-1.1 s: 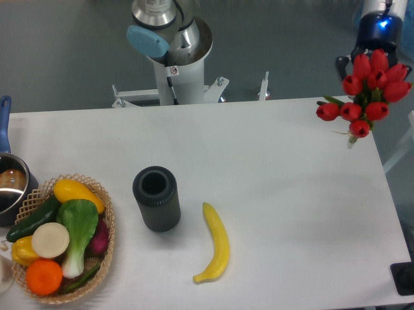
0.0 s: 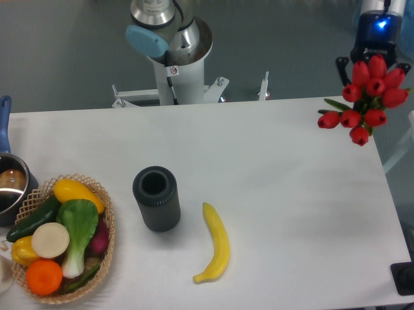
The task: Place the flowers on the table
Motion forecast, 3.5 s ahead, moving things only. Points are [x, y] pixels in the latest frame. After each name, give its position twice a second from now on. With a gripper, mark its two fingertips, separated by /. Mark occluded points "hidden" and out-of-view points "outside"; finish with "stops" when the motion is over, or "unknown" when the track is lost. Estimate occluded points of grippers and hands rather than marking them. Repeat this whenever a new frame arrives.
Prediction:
red tulip bouquet: [367, 99] [346, 149] [325, 199] [313, 211] [302, 221] [294, 229] [290, 231] [289, 231]
gripper: [372, 111]/[355, 109] [351, 153]/[334, 150] [335, 189]/[319, 186] [322, 196]/[308, 194] [315, 208]/[299, 205] [308, 217]/[293, 213] [323, 215]/[287, 205] [347, 183]/[307, 178]

